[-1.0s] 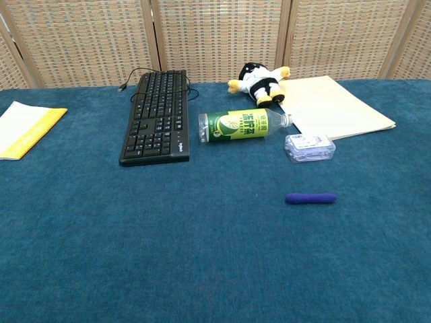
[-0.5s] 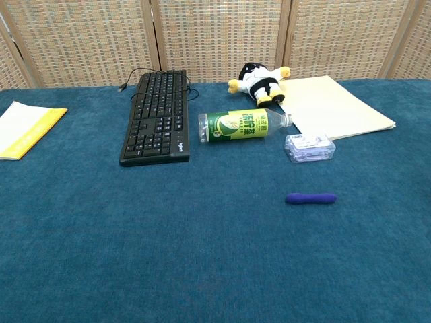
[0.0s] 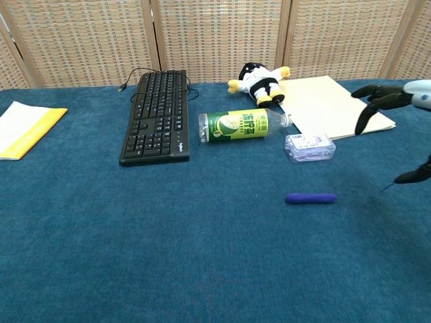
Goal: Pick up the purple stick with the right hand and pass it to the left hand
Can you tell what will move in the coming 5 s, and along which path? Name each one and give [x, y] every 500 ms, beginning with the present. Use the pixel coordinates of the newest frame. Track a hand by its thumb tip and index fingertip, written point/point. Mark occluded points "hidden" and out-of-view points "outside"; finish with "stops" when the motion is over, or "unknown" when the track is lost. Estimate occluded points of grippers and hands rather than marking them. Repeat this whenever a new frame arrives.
purple clay stick: [311, 199] [311, 199] [311, 199] [311, 199] [311, 199] [312, 200] [302, 186] [273, 148] [230, 120] [207, 111] [209, 117]
left robot hand: outside outside outside outside outside outside outside outside outside [142, 112]/[175, 59] [176, 120]/[195, 88]
right robot hand: [395, 181]/[357, 133] [333, 196]/[315, 169] [323, 205]/[311, 185] [319, 204]/[310, 190] [318, 204]/[311, 193] [317, 204]/[313, 195] [306, 190]/[304, 180] [279, 154]/[278, 145] [235, 126]/[235, 116] [212, 117]/[213, 108] [214, 122]/[214, 113]

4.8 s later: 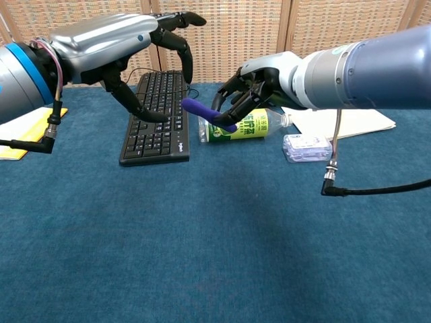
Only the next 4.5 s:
purple clay stick: [209, 115] [209, 120] [210, 121] [211, 121] [212, 122] [212, 122] [215, 120] [213, 111] [195, 75] [292, 136]
left robot hand: [167, 119]/[189, 82] [191, 121]/[204, 96] [197, 122]/[207, 102] [202, 122]/[209, 106] [203, 120]/[209, 107] [205, 119]/[205, 109] [203, 115]/[203, 106] [189, 96]/[188, 87] [134, 25]/[131, 15] outside
right robot hand: [213, 120]/[214, 111] [215, 124]/[215, 116] [215, 126]/[216, 117] [215, 127]/[216, 118] [215, 127]/[216, 119] [216, 127]/[217, 119] [224, 129]/[224, 121] [236, 131]/[235, 126] [258, 132]/[259, 127] [288, 133]/[289, 127]

